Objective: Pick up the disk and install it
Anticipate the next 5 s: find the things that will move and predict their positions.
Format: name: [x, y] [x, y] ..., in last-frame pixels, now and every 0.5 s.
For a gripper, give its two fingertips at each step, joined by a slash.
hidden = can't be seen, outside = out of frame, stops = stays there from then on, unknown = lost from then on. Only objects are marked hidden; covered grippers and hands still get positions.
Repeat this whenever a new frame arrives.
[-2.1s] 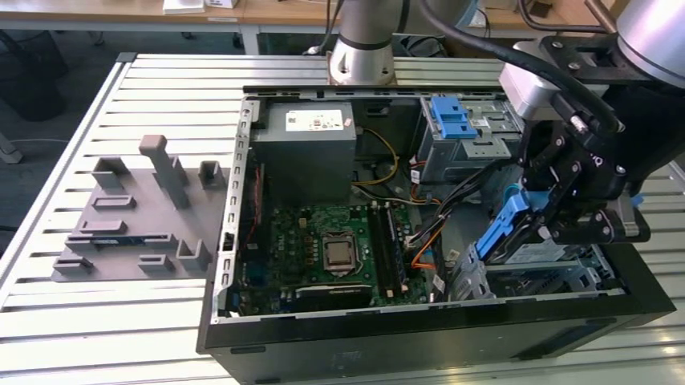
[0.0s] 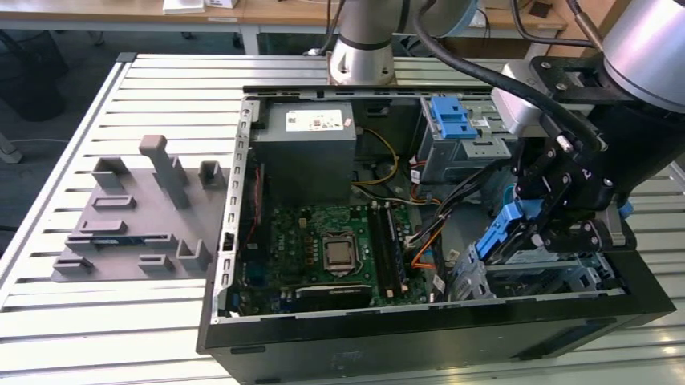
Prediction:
hard disk in blue caddy: [539, 238] [537, 241] [534, 244] [531, 248] [528, 252] [525, 256] [521, 263] [517, 269] stops
gripper: [515, 218]/[525, 242] [514, 219]/[524, 243] [513, 221]/[523, 245] [512, 223]/[521, 246] [511, 224]/[520, 248] [511, 224]/[521, 248] [509, 218]/[524, 254] [509, 219]/[523, 253] [512, 229]/[519, 244] [516, 236]/[516, 237] [516, 237]/[516, 238]

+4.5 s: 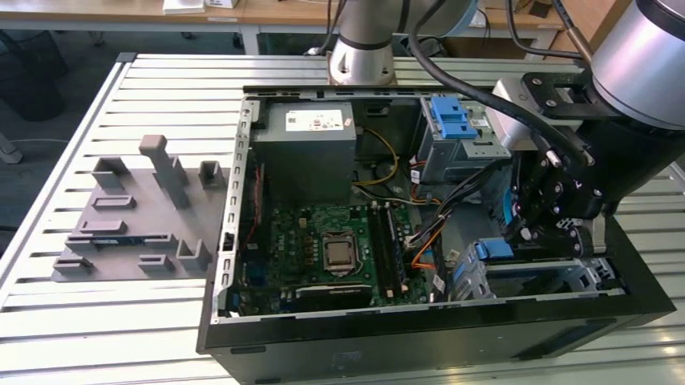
gripper: [516, 236]/[516, 237] [516, 237]/[516, 238] [516, 238]/[516, 238] [516, 238]/[517, 238] [524, 237]/[525, 238] [544, 235]/[544, 236] [559, 232]/[559, 233] [559, 228]/[560, 229] [556, 219]/[556, 220] [554, 212]/[555, 213] [555, 209]/[555, 210]

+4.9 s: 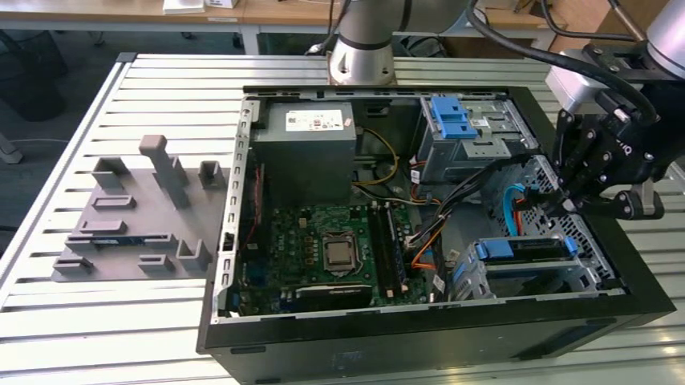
gripper: [555, 210]/[555, 210] [555, 207]/[555, 207] [553, 202]/[553, 203] [552, 199]/[552, 199] [551, 195]/[552, 195] [550, 191]/[551, 191] [549, 188]/[549, 188] [549, 188]/[549, 189] [547, 188]/[550, 193] [547, 189]/[550, 195] [544, 189]/[552, 203]

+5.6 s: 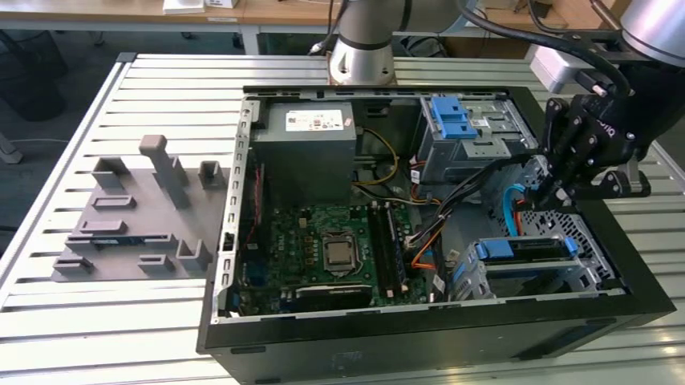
black power cable connector: [537, 200] [537, 201] [537, 201] [538, 202] [540, 206] [544, 211] [548, 217] [549, 220] [549, 222] stops
gripper: [545, 194]/[551, 205] [546, 198]/[549, 202] [546, 195]/[548, 200] [546, 197]/[549, 201] [547, 201]/[549, 206] [549, 208]/[551, 213] [551, 213]/[553, 217] [550, 213]/[553, 218] [551, 217]/[554, 222] stops

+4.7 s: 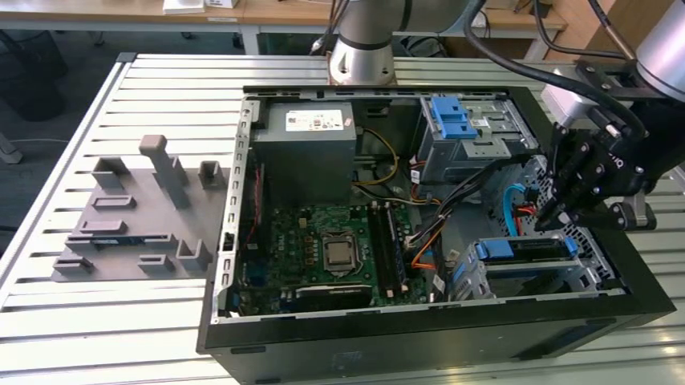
black power cable connector: [548, 225] [548, 228] [547, 232] [547, 234] stops
gripper: [549, 218]/[552, 223] [550, 223]/[552, 228] [549, 226]/[552, 231] [549, 228]/[552, 233] stops

